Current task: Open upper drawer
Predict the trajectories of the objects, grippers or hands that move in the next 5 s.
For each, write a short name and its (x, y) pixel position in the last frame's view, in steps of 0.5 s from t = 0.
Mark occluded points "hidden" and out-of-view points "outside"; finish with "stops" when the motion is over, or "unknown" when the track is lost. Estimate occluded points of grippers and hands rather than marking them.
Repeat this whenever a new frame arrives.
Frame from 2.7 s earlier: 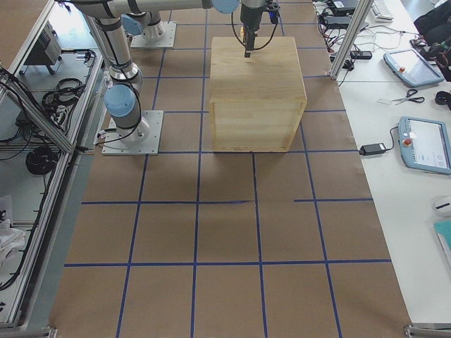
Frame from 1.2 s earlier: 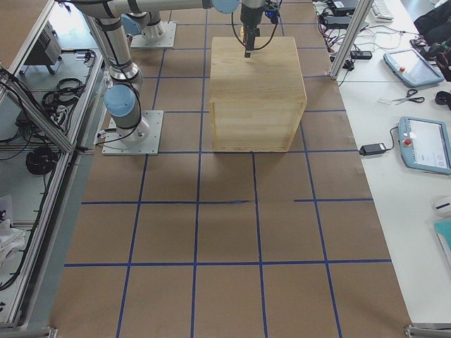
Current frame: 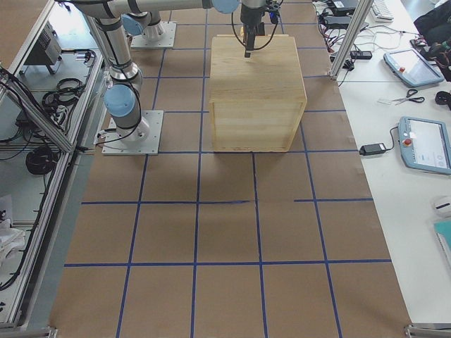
upper wooden drawer: (253, 51) (253, 48) (253, 45) (253, 43) (253, 41) (253, 39) stops

